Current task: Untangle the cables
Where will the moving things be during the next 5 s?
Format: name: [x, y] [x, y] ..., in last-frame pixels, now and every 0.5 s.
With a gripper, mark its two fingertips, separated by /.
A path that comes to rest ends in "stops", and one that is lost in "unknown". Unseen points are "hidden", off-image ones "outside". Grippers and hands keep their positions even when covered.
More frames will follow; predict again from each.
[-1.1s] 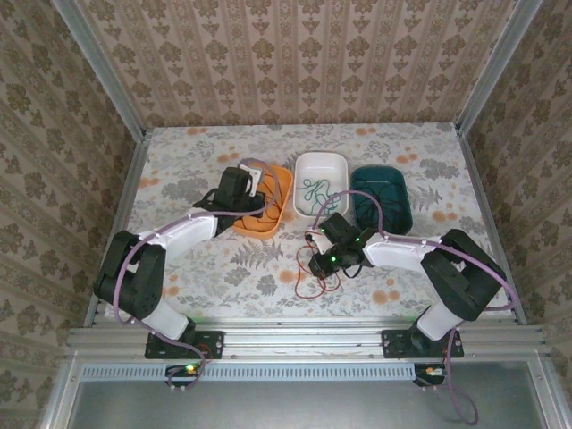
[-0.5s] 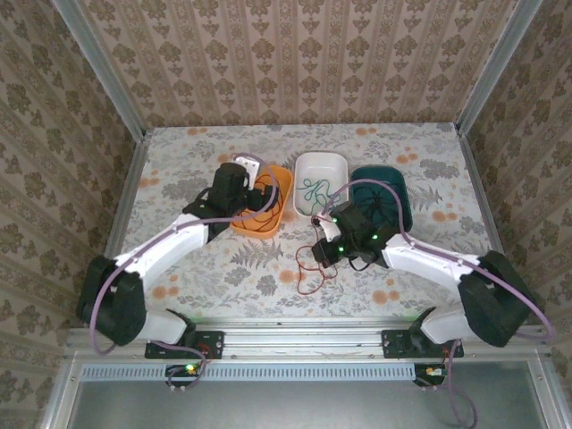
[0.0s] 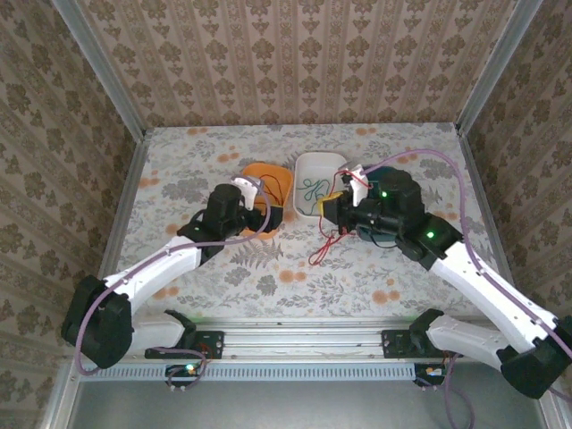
thin red cable: [330, 233] [330, 232] [329, 228] [331, 225] [319, 222] [318, 208] [264, 179] [250, 182] [254, 194] [258, 205] [260, 205]
thin red cable: [324, 247] [344, 256] [346, 256] [342, 256] [338, 253] [329, 250] [336, 246] [340, 245] [341, 244] [342, 235] [346, 202]
robot's left gripper: [254, 200]/[279, 208] [283, 210]/[302, 226] [307, 222]/[321, 242] [324, 210]/[332, 223] [312, 196]/[313, 197] [309, 195]/[309, 195] [261, 170]/[262, 170] [219, 159]/[220, 159] [252, 182]/[253, 182] [244, 178]/[271, 184] [229, 176]/[257, 178]
robot's right gripper: [318, 203]/[319, 202] [325, 188]/[326, 188] [323, 181]/[324, 181] [315, 178]/[315, 178] [332, 202]/[347, 204] [336, 243]/[341, 243] [352, 237]/[353, 237] [355, 236]/[356, 236] [355, 235]/[356, 236] [355, 228]/[356, 228] [356, 203]/[357, 203]

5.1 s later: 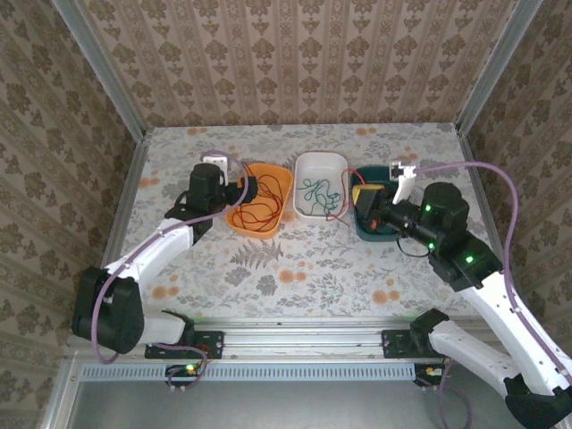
thin red cable: [347, 195] [318, 195] [289, 194] [260, 194] stops
robot's left gripper: [222, 181]/[251, 180] [183, 208]/[213, 196] [169, 211]/[199, 197] [174, 211]/[204, 198] [182, 210]/[213, 199] [187, 207]/[218, 197] [161, 212]/[194, 199] [146, 232]/[176, 222] [149, 213]/[180, 204] [165, 207]/[196, 203] [166, 207]/[197, 203]
robot's right gripper: [354, 190]/[355, 189] [305, 132]/[306, 132] [261, 162]/[261, 162] [261, 196]/[262, 196] [256, 195]/[269, 193] [263, 168]/[282, 162] [355, 186]/[380, 186] [396, 219]/[430, 222] [390, 194]/[424, 196] [385, 195]/[417, 196] [383, 198]/[414, 198]

